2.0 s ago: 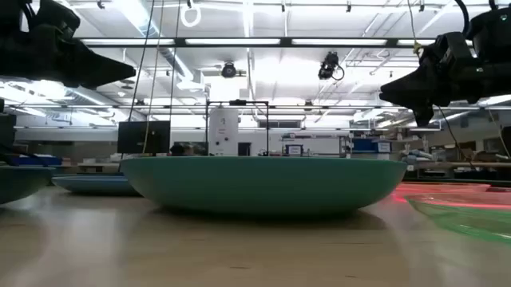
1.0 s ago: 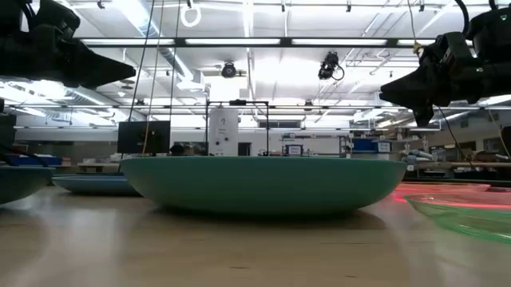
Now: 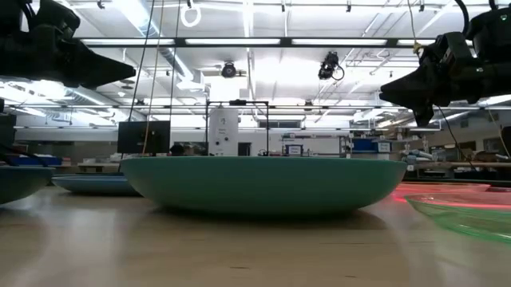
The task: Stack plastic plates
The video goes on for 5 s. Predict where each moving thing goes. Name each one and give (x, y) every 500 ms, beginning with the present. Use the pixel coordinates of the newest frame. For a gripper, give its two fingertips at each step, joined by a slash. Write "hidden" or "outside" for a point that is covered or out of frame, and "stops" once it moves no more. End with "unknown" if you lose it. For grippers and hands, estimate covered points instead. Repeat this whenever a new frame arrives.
robot's left gripper: (135, 74)/(132, 71) (135, 74)/(132, 71) (135, 61)/(133, 56) (134, 55)/(131, 45) (141, 67)/(137, 59) (150, 72)/(147, 63) (155, 58)/(148, 49) (153, 61)/(143, 53) (154, 63)/(140, 53) (181, 81)/(157, 72) (191, 102)/(159, 101)
robot's right gripper: (381, 90)/(380, 97) (381, 90)/(380, 97) (381, 90)/(379, 97) (381, 54)/(379, 62) (384, 29)/(381, 38) (371, 53)/(368, 61) (362, 68)/(361, 76) (337, 47)/(336, 55) (312, 45)/(312, 54) (319, 33)/(318, 42) (315, 46)/(315, 53)

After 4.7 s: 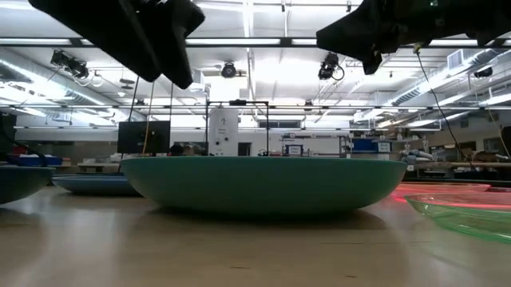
large green plate: (263, 186) (264, 186) (265, 186) (251, 183) (239, 124) (153, 125) (117, 139) (114, 155) (121, 168) (125, 171) (125, 171)
robot's left gripper: (189, 86)/(159, 79) (175, 110)/(131, 109) (156, 179)/(123, 188) (135, 184)/(131, 185) (149, 118)/(145, 119) (104, 119)/(101, 119) (91, 136)/(90, 137) (104, 160)/(103, 161) (109, 157)/(102, 164) (123, 122)/(115, 128) (96, 118)/(77, 115)
robot's right gripper: (318, 38)/(317, 46) (313, 49)/(313, 56) (311, 45)/(311, 52) stops

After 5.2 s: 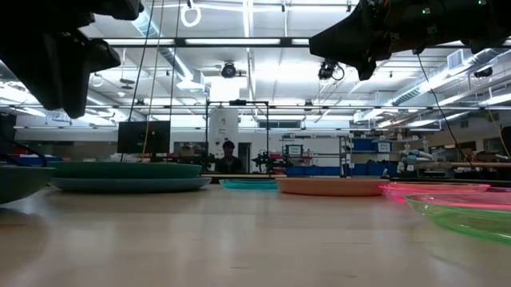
dark green plate: (18, 184) (18, 184) (18, 184) (18, 184) (18, 184) (21, 182) (29, 182) (50, 145) (74, 95) (101, 65) (121, 79)
robot's left gripper: (75, 114)/(53, 106) outside outside outside outside outside outside outside (39, 30)/(36, 27) (62, 46)/(60, 46) (72, 79)/(70, 79)
robot's right gripper: (311, 44)/(311, 52) (311, 45)/(311, 52) (303, 37)/(304, 43) (298, 37)/(298, 43) (297, 41)/(297, 47) (297, 43)/(297, 49) (297, 43)/(297, 49) (297, 43)/(297, 49) (297, 45)/(297, 52) stops

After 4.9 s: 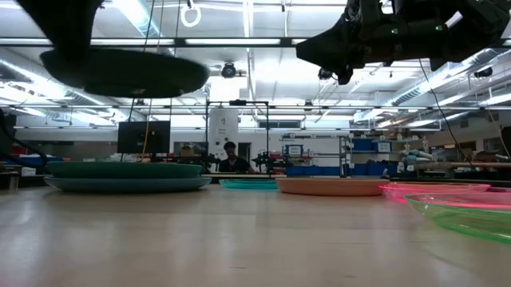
dark green plate: (125, 73) (106, 103) (119, 154) (141, 163) (125, 163) hidden hidden hidden hidden hidden hidden
robot's left gripper: (78, 68)/(77, 68) (74, 102)/(72, 103) (87, 157)/(86, 158) (110, 164)/(109, 165) (99, 164)/(97, 165) (117, 136)/(107, 138) (209, 83)/(203, 82) (237, 98)/(234, 99) (240, 117)/(238, 118) (251, 131)/(242, 138) (267, 141)/(260, 148)
robot's right gripper: (298, 47)/(297, 54) (298, 46)/(297, 53) (298, 46)/(297, 52) (298, 43)/(298, 50) (299, 42)/(298, 49) (298, 46)/(298, 52) (305, 85)/(306, 90) (322, 119)/(325, 124) (344, 152)/(348, 155) (345, 160)/(349, 162) (348, 164)/(352, 165)

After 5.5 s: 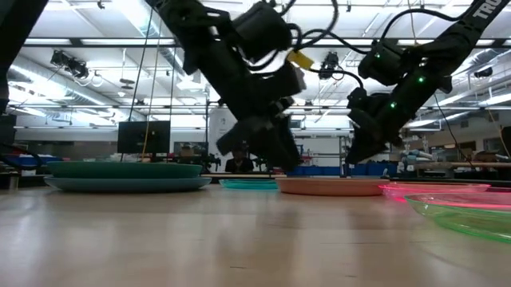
orange plate: (332, 187) (332, 187) (315, 181) (305, 170) (265, 150) (228, 119) (199, 97) (176, 92) (152, 117) (149, 129) (126, 153)
translucent teal plate: (255, 184) (255, 184) (233, 183) (226, 183) stops
robot's left gripper: (300, 162)/(295, 170) (291, 181)/(283, 187) (285, 186)/(285, 187) (280, 180)/(279, 181) (241, 157)/(240, 157) (199, 112)/(199, 113) (178, 95)/(177, 95) (157, 89)/(157, 89) (134, 117)/(134, 117) (132, 121)/(132, 121) (114, 159)/(114, 159)
robot's right gripper: (347, 162)/(351, 163) (342, 158)/(346, 160) (337, 154)/(341, 155) (337, 153)/(340, 155) (335, 152)/(339, 154) (330, 147)/(334, 149) (331, 148)/(335, 150) (331, 147)/(334, 149) stops

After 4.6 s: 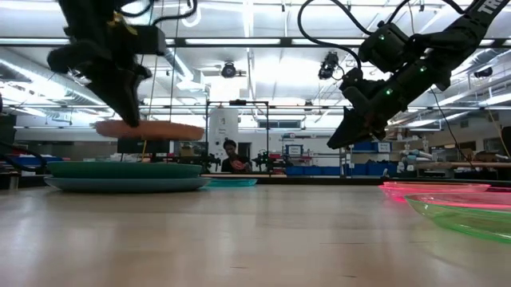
large green plate: (125, 171) (125, 171) (125, 171) (125, 171) (125, 171) (125, 171) (125, 171) (125, 171) (119, 171) (114, 171) (112, 171)
orange plate: (149, 131) (120, 158) hidden hidden hidden hidden hidden hidden hidden hidden hidden
large blue plate: (128, 184) (128, 184) (128, 184) (128, 184) (128, 184) (128, 184) (128, 184) (128, 184) (125, 184) (119, 184) (117, 184)
robot's left gripper: (137, 126)/(137, 126) (116, 160)/(115, 161) (132, 143)/(129, 143) (159, 135)/(158, 137) (189, 145)/(187, 149) (218, 149)/(217, 153) (228, 174)/(229, 179) (218, 181)/(219, 184) (214, 189)/(214, 189) stops

